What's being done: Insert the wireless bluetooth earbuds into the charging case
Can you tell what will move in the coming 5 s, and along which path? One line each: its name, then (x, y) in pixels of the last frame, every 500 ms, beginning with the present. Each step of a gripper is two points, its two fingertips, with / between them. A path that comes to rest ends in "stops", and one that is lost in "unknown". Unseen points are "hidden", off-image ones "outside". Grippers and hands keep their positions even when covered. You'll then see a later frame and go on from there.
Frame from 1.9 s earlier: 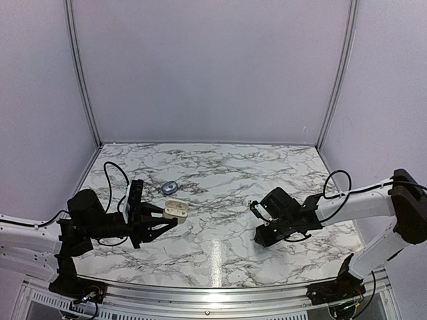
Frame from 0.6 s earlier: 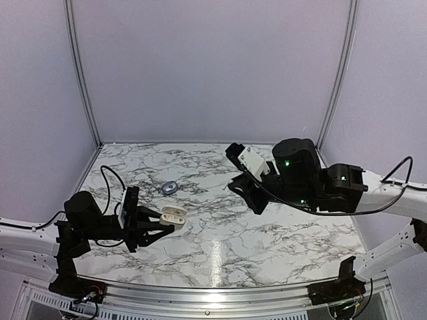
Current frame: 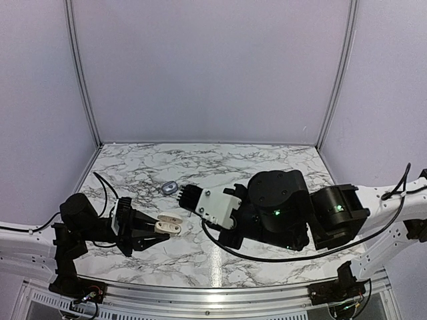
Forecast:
white charging case: (168, 225) hidden hidden (171, 214) (172, 212) (172, 211) (172, 211) (171, 210) (171, 210) (171, 206) (169, 203)
white earbud: (190, 213) hidden hidden hidden hidden hidden hidden hidden hidden (169, 203) (167, 201)
robot's left gripper: (169, 227)/(168, 236) (171, 222)/(171, 230) (172, 218)/(171, 226) (173, 217)/(173, 225) (174, 215)/(174, 222) (174, 215)/(174, 222) (174, 214)/(174, 221) (173, 213)/(173, 220) (173, 214)/(174, 221) (172, 212)/(172, 219) (171, 208)/(170, 216)
robot's right gripper: (195, 210)/(198, 204) (178, 215)/(180, 208) (177, 204)/(180, 198) (172, 208)/(174, 202) (172, 207)/(174, 202) (172, 206)/(174, 201) (171, 207)/(173, 201) (170, 210)/(173, 201) (168, 211)/(172, 200) (169, 211)/(174, 197) (172, 219)/(176, 206)

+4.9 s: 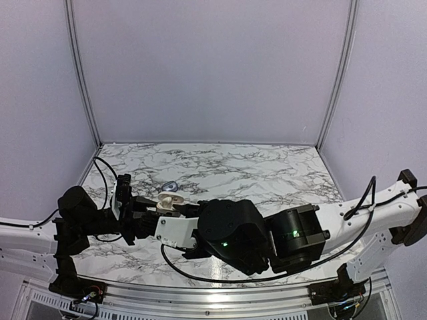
robot's right gripper: (172, 219)/(176, 206) (174, 213)/(179, 200) (176, 205)/(180, 195) (173, 208)/(176, 200) (170, 207)/(172, 201) (168, 212)/(170, 204) (170, 218)/(172, 207) (234, 156)/(241, 151) (253, 194)/(259, 192) (246, 200)/(252, 198) (241, 202)/(247, 199)

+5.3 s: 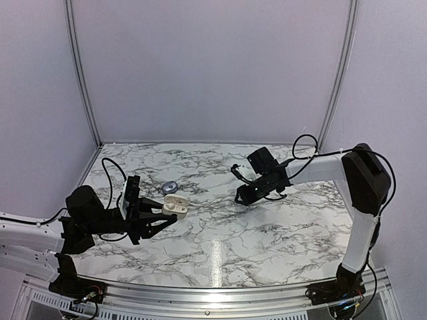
white charging case: (175, 206) (174, 205) (174, 204) (172, 205) (172, 205) (171, 205) (168, 201) (166, 201) (168, 204) (169, 209) (169, 210)
white earbud: (170, 207) (169, 206) (168, 205) (167, 205) (166, 205) (166, 205) (163, 201) (161, 201) (162, 204) (164, 210) (163, 212)
white earbud: hidden hidden (236, 214) (228, 226) (230, 225) (230, 225) (230, 224) hidden (227, 227) hidden hidden
robot's left gripper: (175, 210)/(175, 217) (176, 211)/(176, 218) (174, 208)/(174, 216) (172, 209)/(172, 216) (171, 208)/(171, 216) (171, 208)/(171, 216) (168, 205)/(169, 212) (166, 205)/(167, 212) (168, 210)/(168, 217) (169, 213)/(170, 220) (168, 214)/(168, 223)
robot's right gripper: (236, 201)/(242, 198) (237, 204)/(243, 200) (233, 209)/(236, 207) (223, 228)/(226, 225) (228, 228)/(232, 224) (231, 225)/(234, 222) (231, 224)/(235, 220) (224, 225)/(228, 219) (223, 221)/(228, 215) (224, 231)/(230, 225) (227, 232)/(234, 225)

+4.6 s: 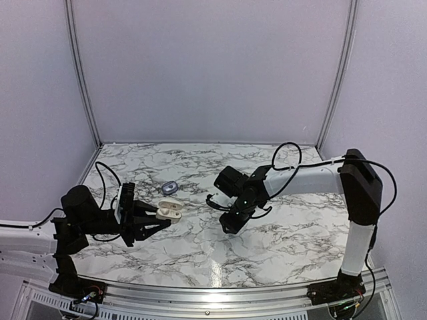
white charging case: (169, 210) (168, 211) (168, 210) (168, 210) (169, 209) (169, 210) (170, 210) (172, 209) (171, 208) (168, 204) (168, 201)
white earbud: (164, 211) (163, 212) (163, 211) (163, 211) (164, 210) (164, 211) (165, 211) (167, 210) (166, 209) (163, 205) (162, 202)
white earbud: hidden hidden hidden hidden (229, 225) hidden hidden hidden (217, 245) (215, 218) (230, 229)
robot's left gripper: (169, 214)/(169, 222) (168, 214)/(168, 223) (168, 214)/(168, 222) (168, 213)/(168, 221) (169, 213)/(169, 221) (169, 213)/(169, 221) (170, 214)/(170, 222) (172, 213)/(172, 221) (170, 212)/(170, 220) (168, 208)/(168, 216) (167, 204)/(168, 212)
robot's right gripper: (225, 232)/(231, 225) (226, 231)/(233, 224) (225, 229)/(231, 222) (238, 229)/(244, 222) (229, 225)/(235, 217) (222, 229)/(228, 221) (227, 230)/(230, 225) (239, 235)/(241, 232) (221, 244)/(222, 241) (214, 216)/(217, 213) (230, 227)/(233, 226)

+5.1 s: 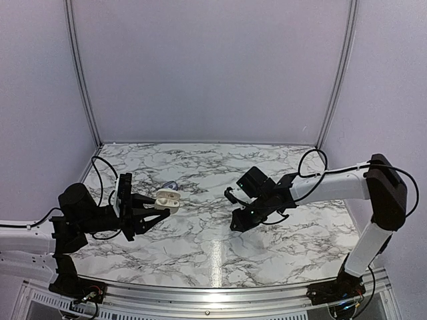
white earbud: (232, 232) (238, 233) (239, 235) (243, 234) hidden (242, 234) (243, 233) (242, 233) hidden hidden hidden
robot's right gripper: (232, 228)/(235, 227) (237, 230)/(242, 228) (237, 234)/(244, 231) (239, 223)/(246, 218) (239, 233)/(244, 228) (239, 231)/(242, 228) (242, 226)/(242, 226) (237, 227)/(242, 221) (227, 231)/(231, 224) (231, 231)/(234, 226) (234, 236)/(236, 232)

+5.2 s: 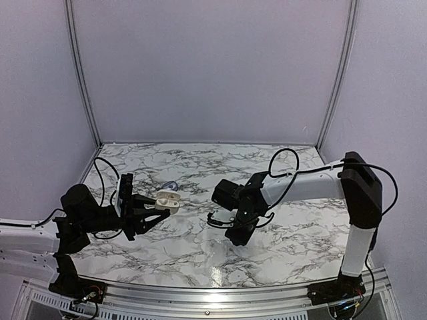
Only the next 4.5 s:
white charging case: (167, 201) (168, 202) (168, 202) (167, 201) (167, 201) (164, 198) (159, 192) (158, 192) (158, 195) (160, 199)
white earbud: (162, 201) (163, 202) (163, 202) (162, 202) (161, 201) (159, 199) (153, 193) (153, 193) (153, 196) (154, 200)
robot's left gripper: (167, 205)/(168, 212) (167, 205)/(168, 212) (167, 206)/(168, 213) (167, 205)/(168, 212) (167, 205)/(167, 212) (164, 201)/(165, 208) (160, 196)/(160, 204) (159, 196)/(160, 204) (160, 198)/(160, 206) (162, 203)/(161, 212)
robot's right gripper: (235, 245)/(237, 241) (233, 263)/(236, 258) (233, 264)/(235, 257) (236, 263)/(238, 256) (237, 261)/(239, 257) (224, 230)/(226, 227) (209, 151)/(211, 149) (169, 190)/(171, 188) (164, 193)/(166, 191) (166, 200)/(168, 198)

